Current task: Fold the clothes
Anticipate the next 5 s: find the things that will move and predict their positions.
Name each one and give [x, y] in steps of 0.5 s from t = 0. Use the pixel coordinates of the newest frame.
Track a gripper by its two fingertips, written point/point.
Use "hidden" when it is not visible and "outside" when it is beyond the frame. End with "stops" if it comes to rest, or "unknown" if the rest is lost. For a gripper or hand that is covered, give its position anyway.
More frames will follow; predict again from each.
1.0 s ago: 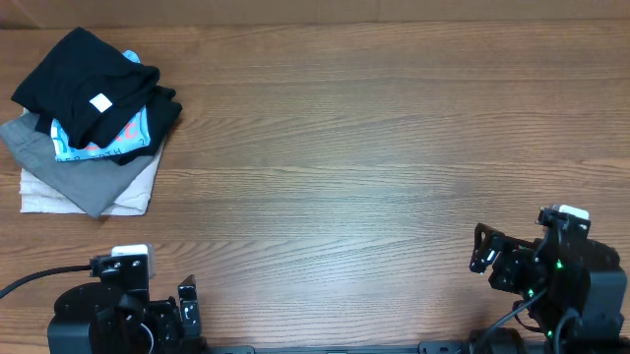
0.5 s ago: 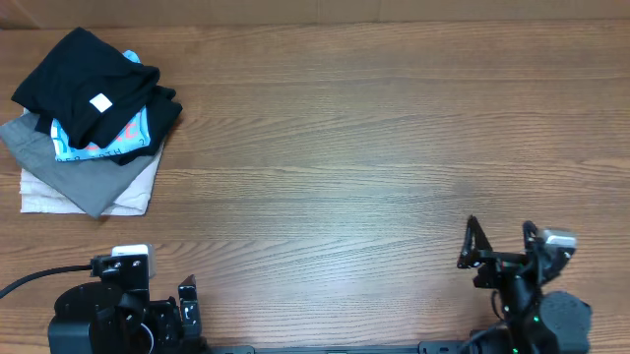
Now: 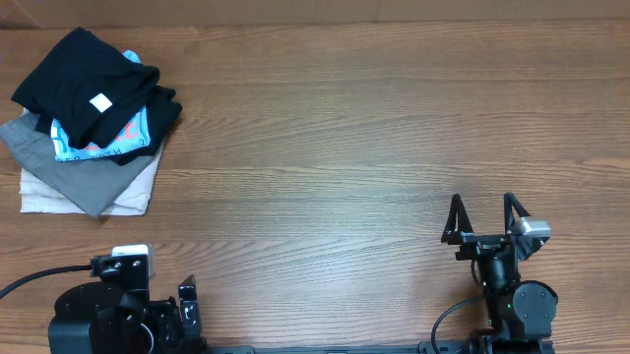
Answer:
robot's left gripper: [127, 286]/[193, 280] [127, 286]/[193, 280] [127, 286]/[193, 280] [129, 250]/[194, 245] [159, 221]/[214, 217] [166, 210]/[218, 208] stops

